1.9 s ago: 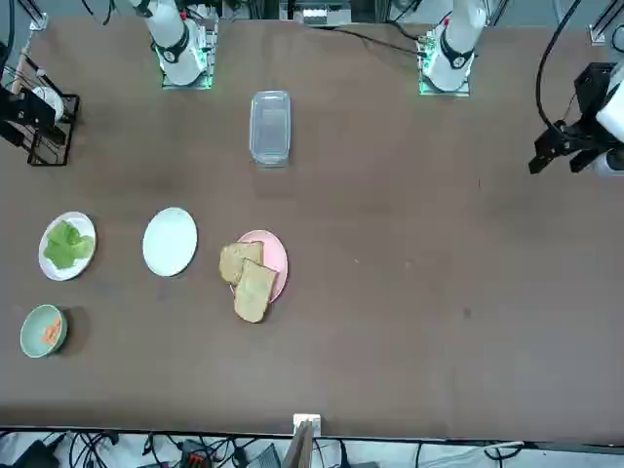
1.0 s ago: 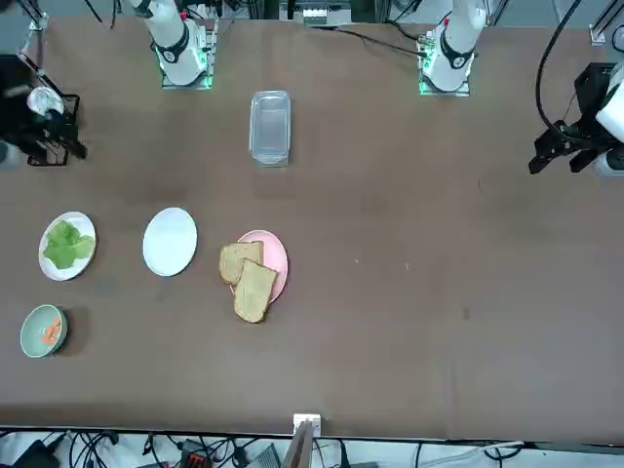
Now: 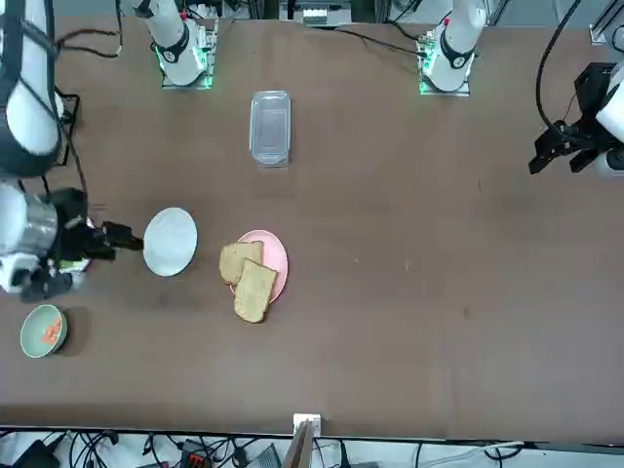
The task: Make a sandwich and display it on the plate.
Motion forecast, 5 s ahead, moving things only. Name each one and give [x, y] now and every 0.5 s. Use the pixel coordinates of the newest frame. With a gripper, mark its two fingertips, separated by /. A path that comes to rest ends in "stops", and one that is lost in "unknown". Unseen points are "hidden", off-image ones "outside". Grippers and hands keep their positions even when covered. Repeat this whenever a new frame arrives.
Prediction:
left gripper: [142, 244]/[114, 254] [166, 254]/[145, 272] [183, 262]/[167, 284] [203, 282]/[190, 299] [220, 297]/[211, 309] [232, 305]/[225, 314] [239, 308]/[232, 316] [245, 309]/[238, 317] [250, 310]/[242, 318] stops

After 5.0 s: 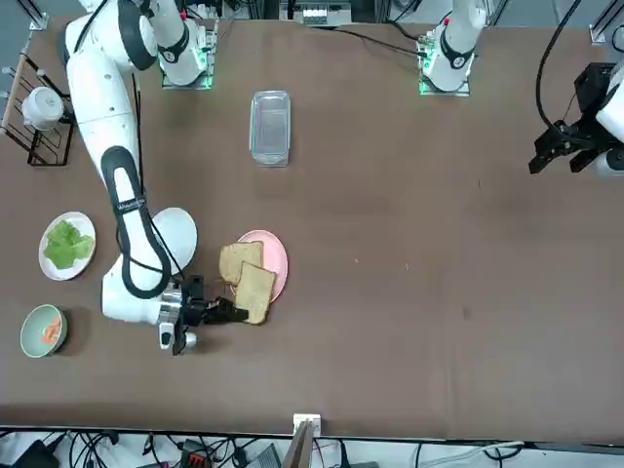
slice of bread: [254, 292] [243, 294] [221, 288] [190, 275] [159, 262] [152, 241] [154, 224] [160, 226] [163, 228] [165, 231] [165, 233]
left gripper: [249, 313]/[246, 317] [238, 314]/[235, 318] [216, 308]/[213, 312] [181, 296]/[178, 300] [146, 285]/[143, 289] [140, 262]/[138, 266] [144, 242]/[142, 246] [148, 244]/[146, 248] [151, 247]/[149, 250] [153, 249]/[151, 253] [154, 252]/[152, 255]

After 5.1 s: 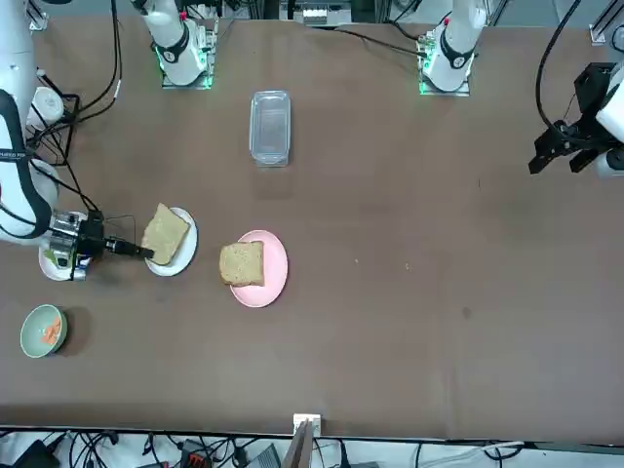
left gripper: [154, 253]/[152, 255] [154, 253]/[152, 256] [155, 252]/[153, 255] [157, 251]/[155, 255] [158, 253]/[156, 257] [154, 254]/[145, 261] [145, 260]/[136, 267] [131, 266]/[121, 273] [112, 261]/[98, 271] [83, 253]/[61, 263] [61, 258]/[33, 268]

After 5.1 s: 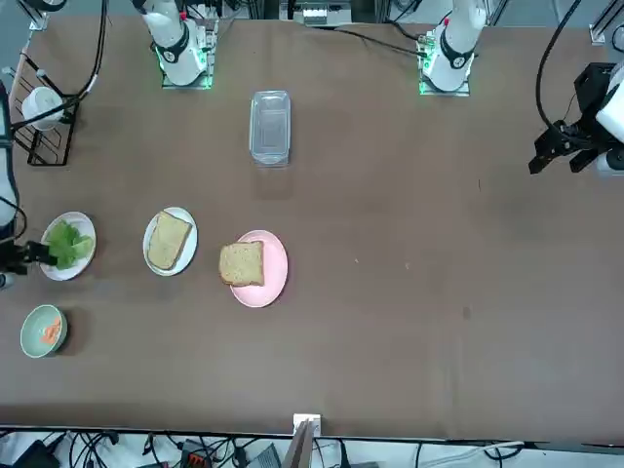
light green bowl: [44, 331] [44, 331] [44, 331] [43, 332] [39, 337] [34, 340] [81, 314] [134, 285] [163, 266] [168, 251] [166, 236]
orange shrimp pieces: [51, 331] [51, 331] [51, 331] [50, 332] [46, 337] [40, 340] [83, 315] [111, 299] hidden hidden hidden
left gripper: [57, 260]/[27, 270] [64, 294]/[35, 301] [67, 311]/[47, 315] [72, 315]/[56, 321] [66, 321]/[59, 323] [63, 319]/[58, 322] [106, 294]/[101, 297] [152, 269]/[148, 272] [177, 254]/[173, 255] [181, 242]/[177, 243] [175, 230]/[172, 232]

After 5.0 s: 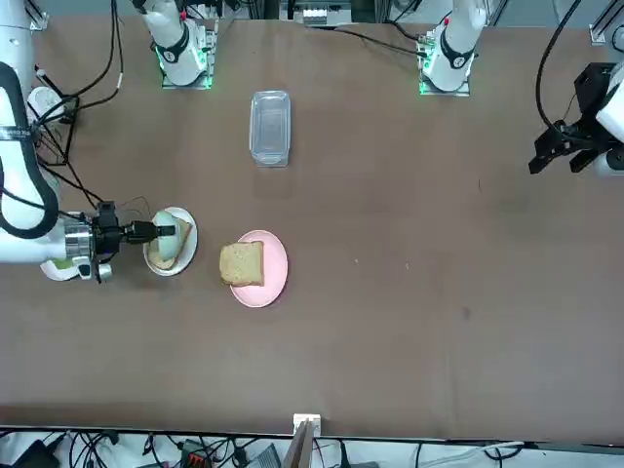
light green bowl: [166, 236] [163, 231] [162, 232] [161, 234] [160, 236] [159, 236] [158, 233] [156, 227] [151, 229] [139, 236] [113, 257]
left gripper: [175, 230]/[172, 232] [168, 225]/[165, 228] [167, 226]/[164, 229] [164, 228]/[161, 231] [161, 229]/[158, 232] [159, 227]/[156, 231] [156, 223]/[154, 227] [154, 215]/[151, 219] [148, 215]/[145, 219] [137, 222]/[134, 225] [117, 243]/[114, 246]

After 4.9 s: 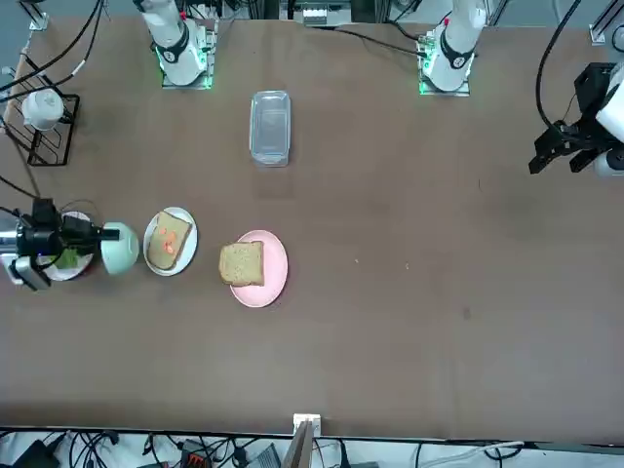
light green bowl: [119, 248] [97, 285] [71, 313] [46, 321] [35, 324] stops
left gripper: [120, 234]/[117, 238] [108, 268]/[104, 270] [93, 294]/[88, 297] [72, 304]/[67, 306] [62, 310]/[58, 312] [55, 311]/[50, 313] [59, 309]/[42, 311] [56, 284]/[34, 286] [54, 258]/[26, 262] [66, 233]/[35, 239] [75, 225]/[47, 233]

